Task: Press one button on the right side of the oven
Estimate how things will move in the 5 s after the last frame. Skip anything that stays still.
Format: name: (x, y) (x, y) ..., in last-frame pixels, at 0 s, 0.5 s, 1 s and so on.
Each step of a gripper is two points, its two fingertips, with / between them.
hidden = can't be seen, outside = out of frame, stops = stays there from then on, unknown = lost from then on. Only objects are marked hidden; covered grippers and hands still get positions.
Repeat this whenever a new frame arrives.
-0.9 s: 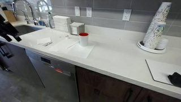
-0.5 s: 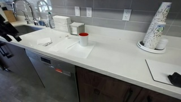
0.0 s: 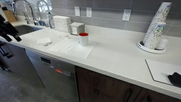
gripper: (20, 41)/(11, 41) (21, 41)/(12, 41) (27, 39)/(17, 40) (40, 42)/(30, 42) (48, 51)/(41, 51) (48, 57)/(47, 57) (50, 59)/(50, 59) (52, 61)/(52, 61) (52, 65)/(52, 65) (53, 68)/(53, 68) (55, 66)/(55, 66)

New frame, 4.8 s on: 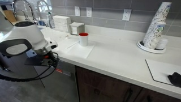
gripper: (55, 67)/(55, 67) (55, 66)/(55, 66) (57, 67)/(57, 67) (59, 67)/(59, 67) (59, 67)/(59, 67) (59, 66)/(59, 66) (58, 66)/(58, 66) (58, 66)/(58, 66) (58, 66)/(58, 66) (58, 66)/(58, 66) (52, 70)/(52, 70)

